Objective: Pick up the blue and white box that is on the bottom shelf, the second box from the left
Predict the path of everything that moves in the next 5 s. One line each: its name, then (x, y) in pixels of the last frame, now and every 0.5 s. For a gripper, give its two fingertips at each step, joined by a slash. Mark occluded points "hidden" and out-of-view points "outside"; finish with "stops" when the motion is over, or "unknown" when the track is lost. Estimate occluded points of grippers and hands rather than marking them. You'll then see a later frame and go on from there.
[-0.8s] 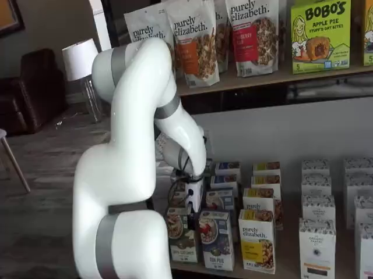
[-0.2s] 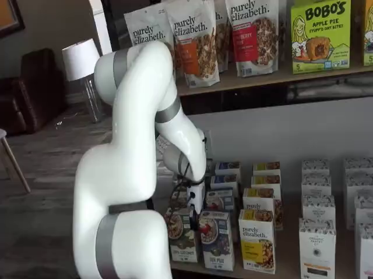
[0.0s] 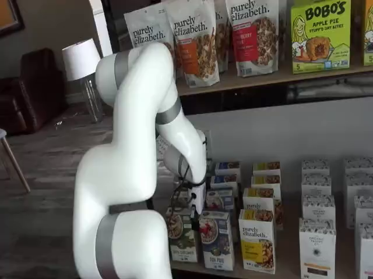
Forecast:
gripper: (196, 228)/(201, 208) (200, 225)/(205, 205) (204, 223)/(208, 204) (208, 225)/(211, 206) (210, 228)/(213, 210) (212, 230)/(215, 213) (213, 231)/(216, 214) (213, 231)/(217, 214) (212, 231)/(216, 214) (213, 230)/(216, 217) (213, 229)/(215, 218)

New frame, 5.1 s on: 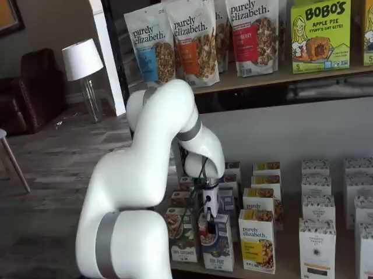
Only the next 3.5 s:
blue and white Flax Plus box: (216, 242) (216, 242) (213, 243) (209, 245) (202, 246) (196, 241) (189, 234) (184, 228)
gripper: (212, 229)/(215, 219) (212, 229)/(214, 220) (209, 231)/(212, 222) (204, 232)/(207, 223) (198, 232)/(201, 223) (190, 231)/(193, 221) (184, 224)/(187, 213) (177, 211)/(181, 200)

